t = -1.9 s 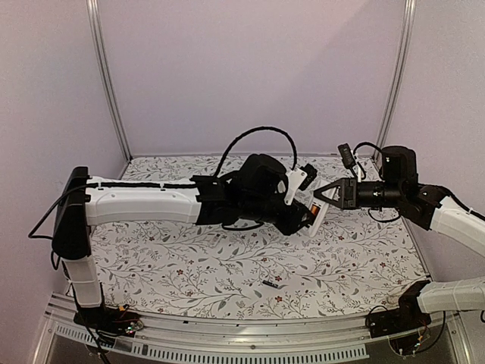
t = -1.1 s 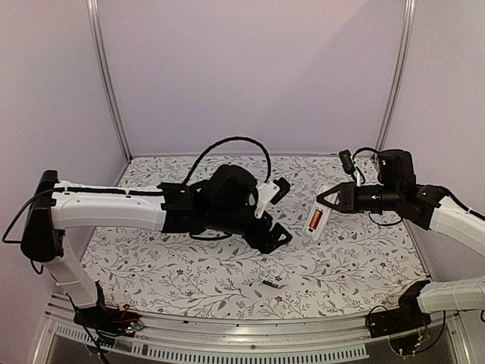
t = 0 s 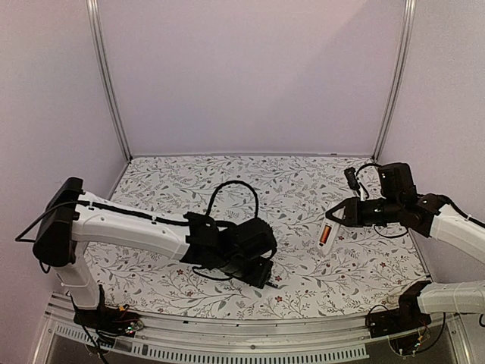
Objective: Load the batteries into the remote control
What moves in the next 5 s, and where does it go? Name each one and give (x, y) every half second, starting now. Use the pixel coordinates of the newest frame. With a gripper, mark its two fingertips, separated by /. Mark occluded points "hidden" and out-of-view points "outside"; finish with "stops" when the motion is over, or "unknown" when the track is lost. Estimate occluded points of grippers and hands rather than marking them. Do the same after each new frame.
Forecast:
white remote control: (330, 229) (334, 232) (337, 231) (339, 232) (339, 231) (336, 231) (320, 228) (298, 229) (294, 222) stops
orange battery: (325, 234) (329, 237) (332, 235) (334, 236) (335, 236) (331, 237) (315, 232) (291, 235) hidden hidden hidden
black battery: (271, 284) hidden hidden hidden hidden hidden hidden hidden hidden hidden (290, 219)
robot's left gripper: (250, 270)/(270, 277) (259, 281)/(278, 279) (265, 281)/(284, 277) (260, 284)/(278, 280) (263, 284)/(269, 283) (253, 279)/(255, 279) (258, 240)/(260, 241) (297, 220)/(299, 222) (295, 214)/(297, 215) (294, 214)/(295, 215) (291, 218)/(293, 220)
robot's right gripper: (327, 215)/(331, 215) (333, 216)/(337, 217) (335, 216)/(339, 216) (337, 217)/(341, 217) (337, 216)/(342, 217) (333, 217)/(337, 217) (321, 214)/(323, 216) (298, 211)/(299, 213) (295, 203)/(296, 206) stops

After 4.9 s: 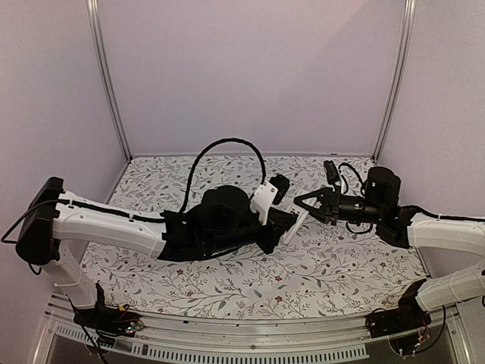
white remote control: (293, 218) (292, 219) (291, 218) (290, 217) (289, 217) (289, 223) (285, 229) (278, 236) (273, 241) stops
black battery: (290, 218) (290, 220) (289, 219) hidden (286, 222) (286, 227) hidden hidden hidden hidden hidden
robot's left gripper: (291, 218)/(293, 219) (290, 218)/(293, 220) (289, 214)/(295, 219) (287, 209)/(297, 216) (263, 194)/(287, 209) (262, 209)/(269, 221) (270, 225)/(270, 268) (279, 230)/(272, 273) (280, 232)/(273, 273) (280, 237)/(273, 272) (281, 238)/(274, 271)
robot's right gripper: (296, 200)/(297, 203) (294, 202)/(295, 205) (293, 201)/(294, 204) (293, 200)/(294, 203) (291, 201)/(291, 204) (290, 206)/(291, 209) (283, 220)/(286, 223) (277, 225)/(279, 229) stops

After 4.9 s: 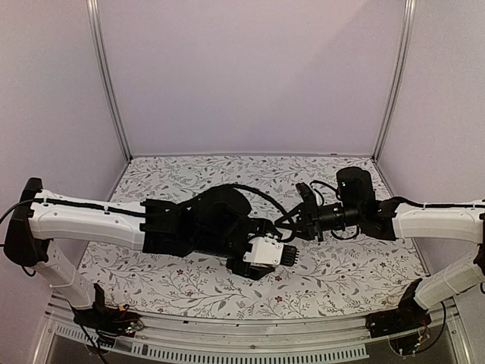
white remote control: (273, 240) (275, 236) (281, 234) (290, 231) (295, 231) (296, 233) (296, 234) (297, 234) (298, 235) (300, 235) (304, 235)
orange battery: hidden hidden (277, 237) (284, 234) (289, 235) (290, 237) (291, 237) (292, 238) (293, 239) (295, 240) (298, 239)
black battery: hidden hidden (281, 237) (287, 235) (292, 235) (293, 237) (294, 238) (295, 239) (296, 240) (298, 240) (301, 240)
robot's left gripper: (280, 238)/(273, 271) (284, 235)/(278, 268) (277, 214)/(277, 257) (219, 183)/(242, 205) (199, 224)/(215, 230) (204, 239)/(222, 243) (220, 248)/(236, 253) (242, 241)/(260, 250) (226, 217)/(232, 236) (229, 231)/(229, 247) (235, 236)/(234, 244)
robot's right gripper: (275, 224)/(278, 228) (278, 219)/(280, 223) (279, 216)/(280, 220) (292, 212)/(294, 215) (295, 215)/(297, 217) (295, 218)/(298, 220) (296, 218)/(298, 220) (296, 218)/(299, 220) (298, 220)/(300, 222) (300, 220)/(302, 223) (303, 220)/(305, 222)

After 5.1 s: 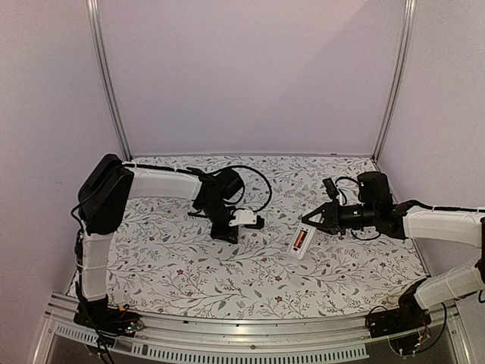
white remote control: (305, 235) (305, 235) (295, 225) (292, 223) (294, 232) (301, 237) (304, 240) (302, 236) (303, 237) (304, 237) (307, 236)
orange battery: (299, 239) (299, 239) (288, 228) (286, 226) (288, 235) (296, 241) (298, 244) (296, 241) (298, 242) (299, 241) (302, 240)
black battery: (302, 240) (302, 240) (291, 229) (289, 227) (291, 236) (299, 242) (301, 244) (300, 242) (301, 242) (302, 242) (305, 241)
robot's left gripper: (236, 237)/(236, 244) (243, 211)/(246, 217) (269, 189)/(276, 192) (275, 195)/(282, 198) (258, 228)/(261, 235) (256, 257)/(256, 266) (256, 250)/(256, 269) (237, 248)/(258, 267) (244, 277)/(269, 283) (248, 259)/(275, 260) (261, 243)/(285, 247)
robot's right gripper: (304, 220)/(306, 222) (304, 219)/(306, 222) (295, 210)/(297, 212) (292, 206)/(294, 209) (294, 218)/(296, 220) (300, 224)/(303, 226) (303, 226)/(306, 228) (299, 222)/(303, 224) (300, 225)/(303, 226) (302, 223)/(305, 225) (305, 222)/(308, 224)

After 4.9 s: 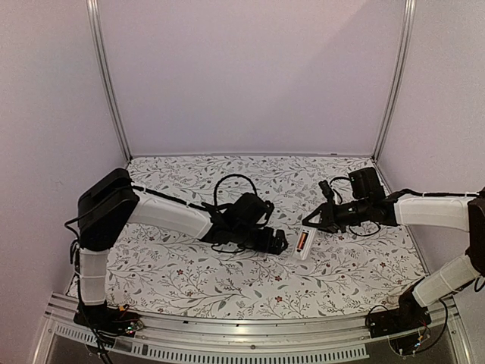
white remote control: (306, 236) (311, 236) (314, 235) (313, 233) (299, 229) (291, 231) (288, 231) stops
orange battery: (301, 240) (306, 240) (308, 239) (306, 237) (293, 233) (285, 236) hidden hidden hidden hidden hidden
black battery: (304, 241) (309, 241) (311, 240) (309, 238) (296, 234) (287, 236) (285, 234) (285, 234) hidden hidden hidden
white battery cover: hidden hidden hidden hidden (273, 222) (282, 230) hidden hidden hidden hidden hidden
robot's left gripper: (260, 243)/(286, 246) (249, 251)/(265, 257) (257, 252)/(268, 258) (251, 253)/(257, 257) (262, 228)/(268, 233) (274, 235)/(280, 240) stops
robot's right gripper: (304, 222)/(307, 224) (310, 223)/(313, 225) (314, 222)/(317, 224) (313, 220)/(316, 223) (300, 216)/(302, 218) (291, 217)/(293, 220) (290, 216)/(292, 219) stops

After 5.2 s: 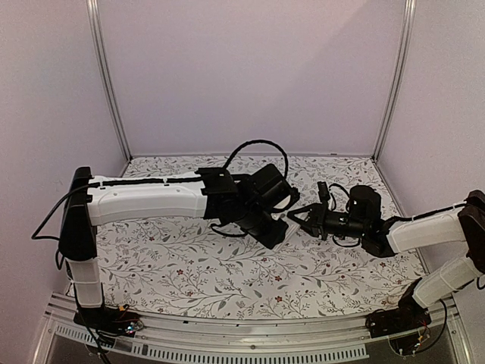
robot's left gripper: (273, 233)/(282, 239) (273, 231)/(283, 238) (272, 227)/(283, 236) (268, 219)/(283, 231) (263, 216)/(280, 228) (262, 222)/(276, 233) (263, 224)/(275, 234) (267, 225)/(276, 233) (268, 226)/(275, 231) (269, 229)/(275, 233) (270, 230)/(276, 234)

